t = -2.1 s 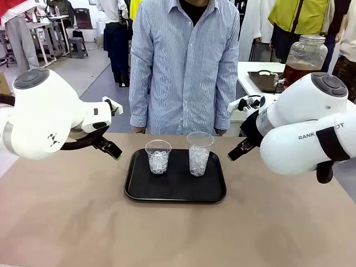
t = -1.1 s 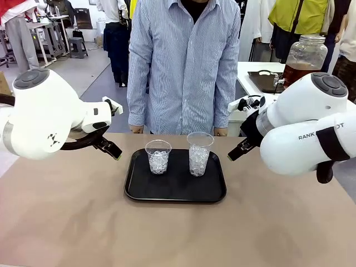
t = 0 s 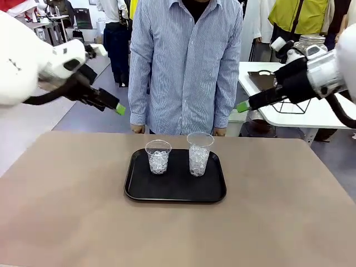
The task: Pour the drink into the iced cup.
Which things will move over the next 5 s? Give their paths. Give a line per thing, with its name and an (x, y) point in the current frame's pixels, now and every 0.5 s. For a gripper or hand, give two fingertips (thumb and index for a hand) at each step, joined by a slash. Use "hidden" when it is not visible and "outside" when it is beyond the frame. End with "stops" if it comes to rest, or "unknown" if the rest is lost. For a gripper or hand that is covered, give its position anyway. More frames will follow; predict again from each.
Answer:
hand on the left: (144, 133)/(140, 133) (146, 134)/(142, 134) (146, 134)/(142, 134) (147, 134)/(143, 134) (148, 134)/(145, 133) (150, 133)/(146, 132) (151, 133)/(148, 133) (152, 133)/(148, 133) (152, 133)/(148, 133) (155, 131)/(151, 131) (157, 127)/(155, 128)
hand on the right: (214, 135)/(217, 136) (213, 135)/(217, 136) (213, 135)/(217, 135) (213, 135)/(216, 135) (212, 134)/(216, 135) (211, 134)/(215, 135) (215, 135)/(219, 135) (234, 131)/(238, 131) (242, 98)/(247, 99) (211, 105)/(207, 119) (203, 115)/(200, 132)
robot's left gripper: (123, 111)/(105, 108) (116, 103)/(101, 111) (115, 106)/(100, 114) (109, 99)/(96, 112) (98, 92)/(95, 112) (97, 97)/(97, 118) (101, 96)/(101, 117) stops
robot's right gripper: (250, 108)/(237, 107) (249, 111)/(243, 97) (248, 117)/(240, 105) (247, 116)/(241, 99) (255, 115)/(254, 91) (256, 124)/(259, 100) (255, 121)/(259, 97) stops

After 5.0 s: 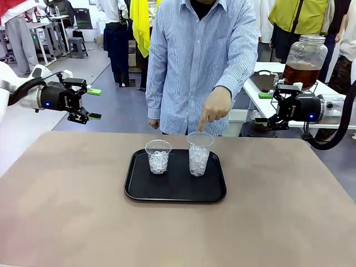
hand on the left: (157, 127)/(155, 128) (156, 130)/(153, 131) (151, 132)/(147, 132) stops
hand on the right: (203, 115)/(200, 132) (204, 115)/(201, 133) (203, 113)/(200, 132) (204, 111)/(201, 129) (205, 109)/(203, 127) (206, 107)/(204, 126) (207, 106)/(205, 125) (208, 107)/(206, 126) (209, 108)/(207, 126) stops
robot's right gripper: (255, 120)/(258, 96) (255, 120)/(258, 96) (254, 120)/(258, 98) (251, 128)/(257, 123) (252, 131)/(258, 128) (248, 129)/(254, 130) (238, 127)/(245, 139) (236, 131)/(242, 145) (235, 132)/(241, 145) (221, 136)/(224, 150) (215, 142)/(218, 157)

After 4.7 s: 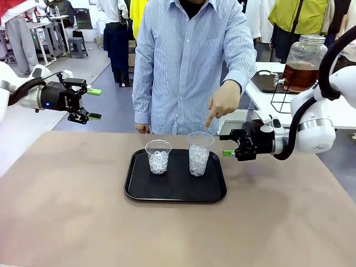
tall clear plastic cup with ice: (199, 154) (199, 154) (199, 154) (199, 154) (199, 154) (199, 154) (198, 154) (199, 150) (204, 127) (205, 112) (206, 114)
hand on the right: (209, 109)/(206, 127) (209, 111)/(206, 130) (234, 101)/(238, 106) (222, 135)/(226, 135) (220, 135)/(224, 135) stops
robot's right gripper: (219, 139)/(222, 153) (213, 144)/(216, 158) (207, 146)/(210, 161) (204, 148)/(208, 162) (199, 149)/(203, 163) (193, 150)/(197, 164) (191, 151)/(194, 164) (189, 151)/(192, 160) (194, 127)/(198, 135) (195, 111)/(199, 118) (196, 112)/(201, 119)

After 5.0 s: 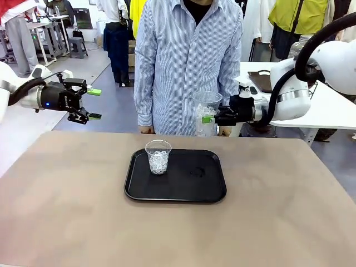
hand on the left: (153, 133)/(149, 133) (153, 133)/(149, 133) (152, 132)/(148, 133) (151, 131)/(148, 131) (154, 127)/(151, 128) (156, 126)/(153, 126) (155, 126)/(151, 127) (153, 127)/(150, 128) (152, 128)/(148, 129) (150, 129)/(147, 129) (149, 130)/(144, 131)
hand on the right: (219, 135)/(223, 136) (209, 102)/(206, 101) (200, 88)/(205, 88) (193, 98)/(222, 105) (193, 98)/(220, 106) (193, 98)/(218, 107) (193, 98)/(218, 107) (193, 97)/(217, 105) (192, 94)/(216, 101) (192, 91)/(215, 98) (191, 91)/(214, 97)
robot's right gripper: (196, 112)/(201, 119) (196, 112)/(201, 119) (196, 112)/(201, 119) (196, 112)/(201, 119) (196, 112)/(201, 119) (196, 112)/(201, 119) (196, 112)/(201, 119) (196, 112)/(201, 119) (202, 111)/(210, 121) (220, 119)/(227, 130) (240, 135)/(248, 150)

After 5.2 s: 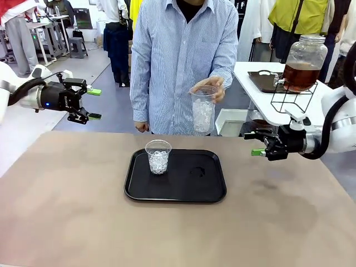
tall clear plastic cup with ice: (203, 109) (199, 110) (205, 107) (232, 95) (248, 91) (257, 92) (266, 94) (269, 94) stops
hand on the left: (148, 131)/(144, 131) (148, 132)/(144, 133) (176, 123)/(173, 127) (230, 98)/(228, 101) (257, 84)/(256, 87) (267, 78)/(267, 81) (276, 73)/(278, 75) (283, 69)/(284, 71) (285, 69)/(287, 71) stops
hand on the right: (190, 92)/(213, 97) (188, 93)/(209, 99) (196, 93)/(214, 98) (225, 85)/(244, 84) (242, 83)/(260, 79) (251, 84)/(267, 81) (259, 86)/(273, 82) (263, 86)/(276, 82) stops

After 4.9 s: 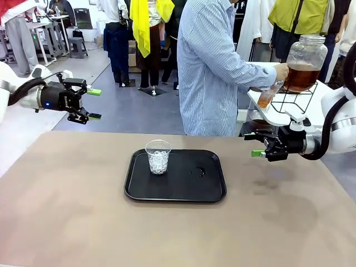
tall clear plastic cup with ice: (269, 93) (269, 93) (269, 93) (269, 93) (269, 93) (267, 93) (258, 93) (253, 83) (262, 75) (271, 67) (270, 68)
hand on the left: (286, 70)/(288, 72) (286, 70)/(288, 72) (285, 69)/(287, 71) (285, 69)/(287, 71) (282, 70)/(285, 72) (279, 71)/(282, 73) (274, 77)/(277, 80) (253, 105)/(253, 110) (230, 121)/(228, 125) (206, 136)/(203, 140) (209, 136)/(205, 140)
hand on the right: (263, 87)/(276, 82) (263, 87)/(276, 82) (263, 87)/(276, 82) (263, 87)/(276, 82) (263, 87)/(275, 82) (262, 87)/(273, 83) (254, 87)/(266, 83) (252, 78)/(261, 75) (261, 71)/(269, 68) (270, 63)/(276, 61) (269, 66)/(276, 63)

